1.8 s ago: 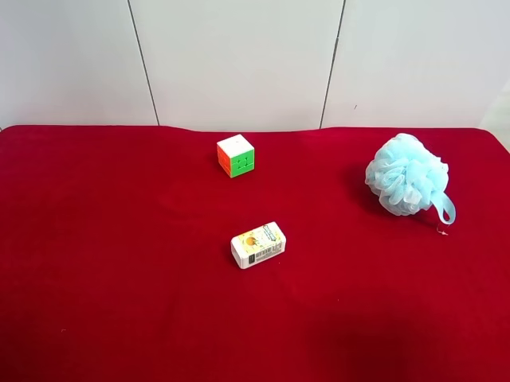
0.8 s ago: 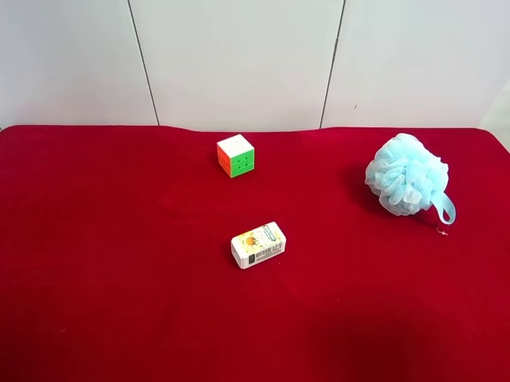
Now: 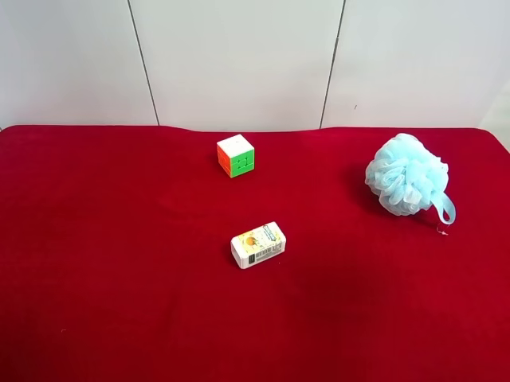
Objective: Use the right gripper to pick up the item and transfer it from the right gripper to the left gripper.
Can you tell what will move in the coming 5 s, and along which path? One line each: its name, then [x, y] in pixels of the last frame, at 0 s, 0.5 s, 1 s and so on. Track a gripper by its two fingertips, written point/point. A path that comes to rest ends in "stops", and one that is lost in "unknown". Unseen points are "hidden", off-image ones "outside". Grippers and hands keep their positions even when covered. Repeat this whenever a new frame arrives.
light blue bath pouf: [407, 174] [407, 174] [406, 173] [404, 173] [402, 171] [398, 167] [365, 159] [274, 154] [196, 168] [167, 173] [164, 170]
right gripper: outside [508, 140]/[473, 113] [465, 157]/[442, 130] [421, 175]/[411, 148] [388, 183]/[388, 161] [386, 168]/[385, 161] [355, 161]/[353, 155] [269, 168]/[267, 161] [196, 190]/[196, 181] [169, 197]/[171, 188] [165, 195]/[167, 185]

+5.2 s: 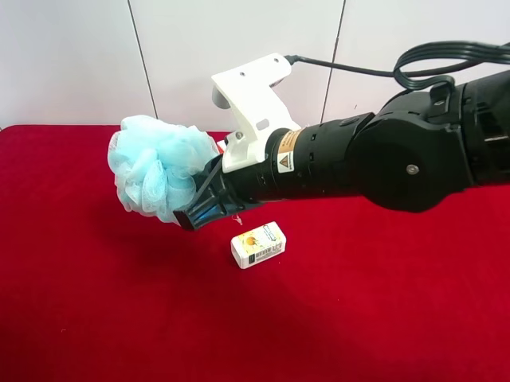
light blue bath pouf: [163, 169] [164, 155] [165, 140] [172, 133] [179, 133] [182, 134] [185, 135] stops
left gripper: outside outside [143, 123]/[139, 111] [171, 121]/[163, 110] [193, 119]/[184, 109] [183, 118]/[177, 110] [172, 118]/[171, 111] stops
right gripper: [165, 194]/[167, 185] [167, 179]/[169, 170] [168, 164]/[171, 155] [170, 158]/[172, 149] [169, 160]/[175, 147] [165, 164]/[180, 141] [160, 168]/[185, 136] [224, 173]/[246, 146] [288, 177]/[307, 157] outside outside

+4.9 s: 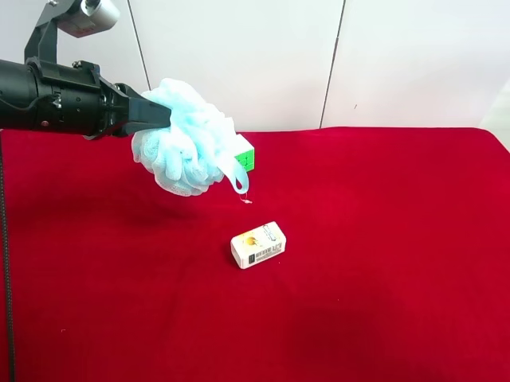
light blue bath pouf: [186, 138] [186, 138] [186, 139] [185, 139] [163, 140] [130, 141] [123, 139] [126, 152] [127, 161] stops
left gripper: [171, 118]/[170, 111] [171, 118]/[170, 111] [171, 118]/[170, 112] [171, 118]/[169, 112] [155, 118]/[152, 112] [131, 116]/[126, 112] [132, 127]/[127, 123] [138, 149]/[132, 145] [143, 159]/[119, 149] [147, 165]/[101, 145] [122, 176]/[74, 148]

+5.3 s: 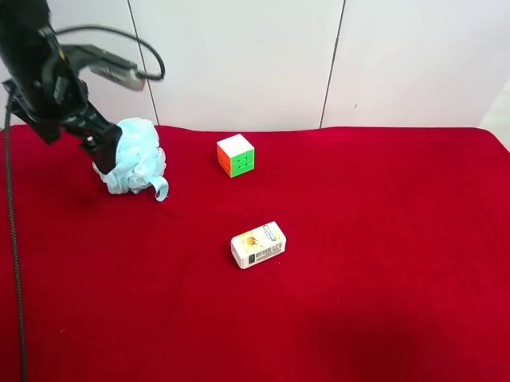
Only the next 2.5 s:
left gripper: [106, 173]/[50, 143] [55, 180]/[0, 145] [3, 210]/[0, 171] outside outside outside

